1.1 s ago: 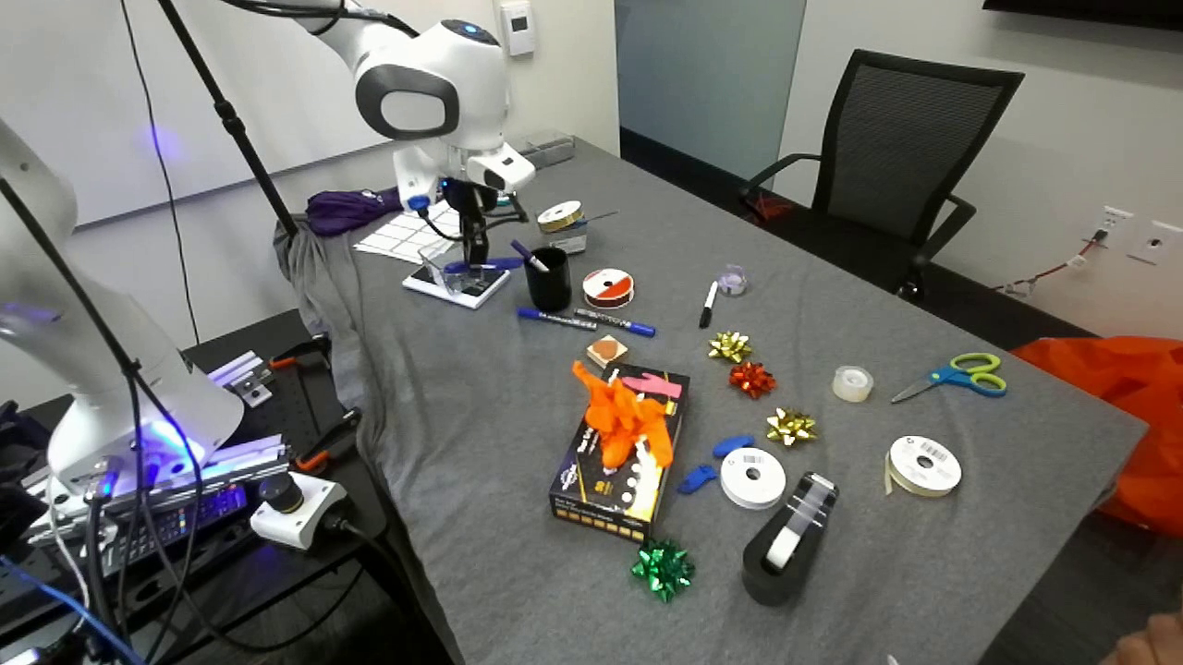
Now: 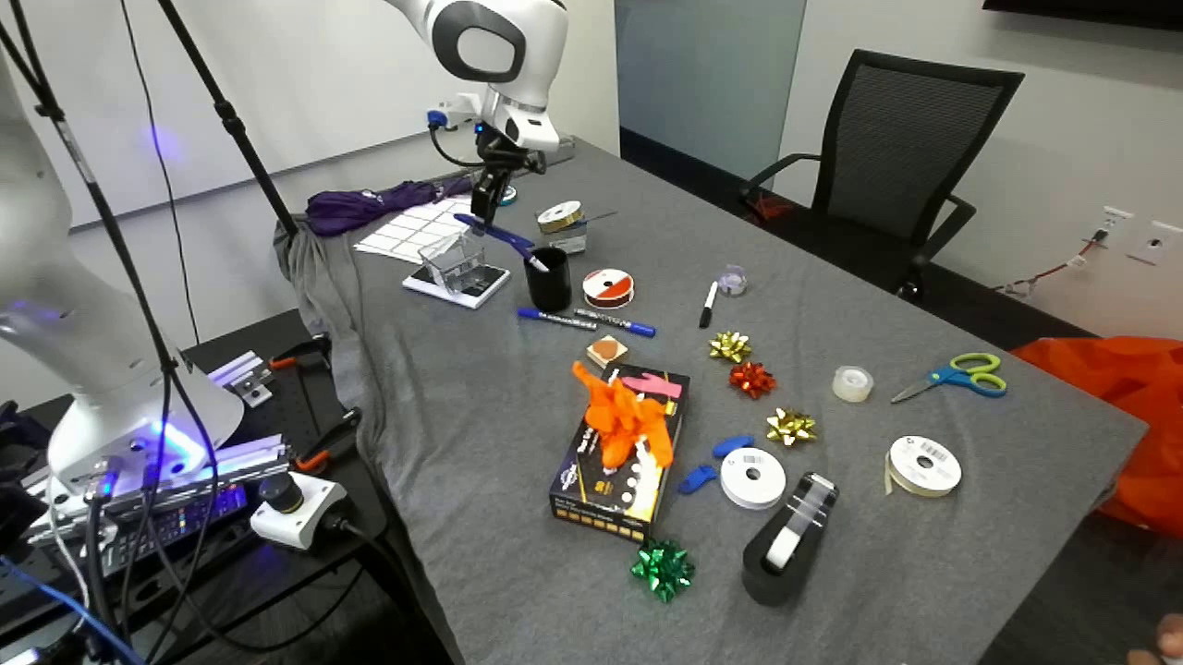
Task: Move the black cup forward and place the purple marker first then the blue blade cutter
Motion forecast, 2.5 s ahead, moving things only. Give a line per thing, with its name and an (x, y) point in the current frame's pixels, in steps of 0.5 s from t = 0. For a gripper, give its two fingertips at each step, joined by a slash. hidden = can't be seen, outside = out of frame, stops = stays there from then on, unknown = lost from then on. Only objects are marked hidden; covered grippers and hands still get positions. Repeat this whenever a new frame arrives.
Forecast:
blue blade cutter: (494, 231) (503, 236) (513, 242) (526, 252) (535, 263) (536, 264)
gripper: (480, 234)/(486, 227) (493, 244)/(498, 237) (501, 247)/(505, 240) (513, 251)/(518, 243) (525, 255)/(531, 237) (541, 254)/(533, 232)

